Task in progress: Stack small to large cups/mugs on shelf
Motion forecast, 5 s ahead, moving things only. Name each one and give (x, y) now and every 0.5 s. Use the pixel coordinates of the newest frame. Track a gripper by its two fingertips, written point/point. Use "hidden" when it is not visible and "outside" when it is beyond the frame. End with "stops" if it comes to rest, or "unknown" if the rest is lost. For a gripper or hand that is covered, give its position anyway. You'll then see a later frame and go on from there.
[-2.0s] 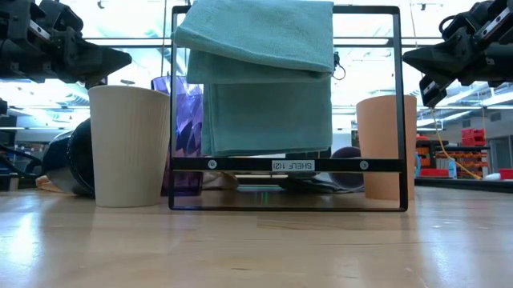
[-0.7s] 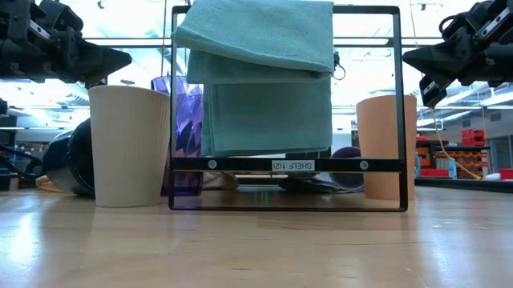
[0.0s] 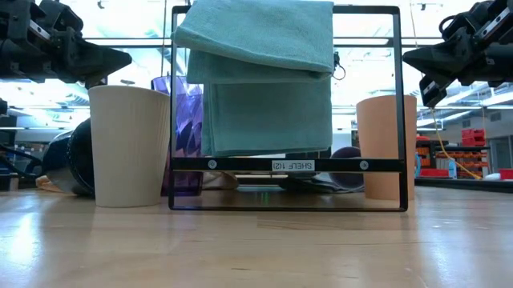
robot's left gripper: (130, 62)/(129, 60) (130, 62)/(129, 60) (130, 61)/(129, 60) (130, 61)/(129, 60) (130, 62)/(129, 60) (130, 61)/(129, 60) (130, 61)/(129, 60) outside outside outside outside
robot's right gripper: (404, 59)/(403, 59) (404, 59)/(403, 59) (404, 59)/(403, 59) (404, 59)/(403, 59) (404, 59)/(403, 59) (404, 59)/(403, 59) (404, 58)/(403, 59) (402, 56)/(402, 57) (403, 35)/(402, 36) outside outside

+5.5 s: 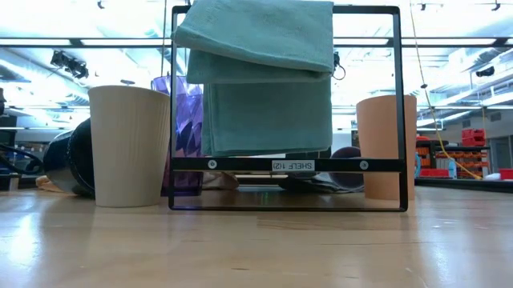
robot's left gripper: outside (209, 2)/outside (178, 25)/(180, 21) (191, 53)/(196, 46) (203, 53)/(208, 46) (201, 52)/(206, 46) (175, 56)/(178, 51) (174, 78)/(178, 72) (171, 88)/(179, 79) (177, 96)/(185, 87) (184, 106)/(191, 99)

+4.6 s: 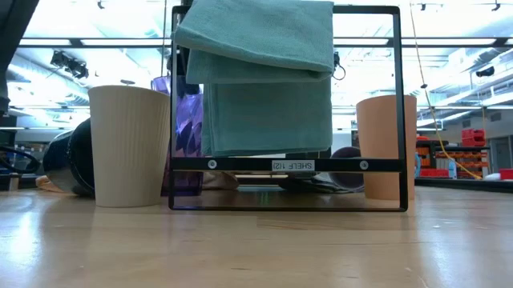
translucent purple cup: (184, 136) (184, 136) (184, 136) (185, 136) (187, 136) (192, 132) (200, 116) (208, 101) (215, 88) hidden hidden
dark blue speckled mug: (85, 157) (85, 157) (85, 157) (85, 157) (85, 157) (83, 157) (71, 157) (60, 157) (50, 157) stops
robot's left gripper: (179, 99)/(187, 91) (184, 106)/(192, 99) (186, 108)/(192, 101) (189, 107)/(193, 102) (190, 113)/(193, 110) (189, 111)/(190, 111) (178, 109)/(178, 109) (171, 97)/(171, 97) (210, 69)/(211, 69) (220, 68)/(220, 67) (227, 57)/(227, 56)

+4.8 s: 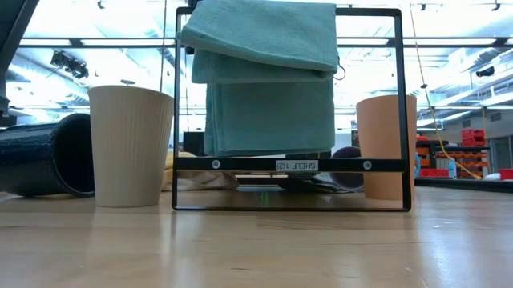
robot's left gripper: (221, 67)/(221, 66) (220, 43)/(220, 42) (225, 51)/(225, 50) (226, 56)/(227, 56) (219, 81)/(219, 81) (214, 92)/(215, 92) (217, 103)/(218, 102) (224, 108)/(224, 108) (222, 108)/(223, 108) (219, 93)/(220, 93) (219, 96)/(219, 96)

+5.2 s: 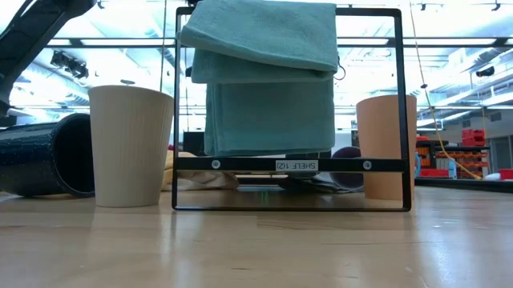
robot's left gripper: (220, 96)/(220, 96) (223, 104)/(223, 104) (224, 104)/(225, 104) (225, 107)/(225, 107) (225, 107)/(228, 106) (229, 107)/(234, 105) (227, 107)/(237, 104) (225, 108)/(236, 103) (227, 86)/(237, 81) (225, 49)/(234, 39) outside

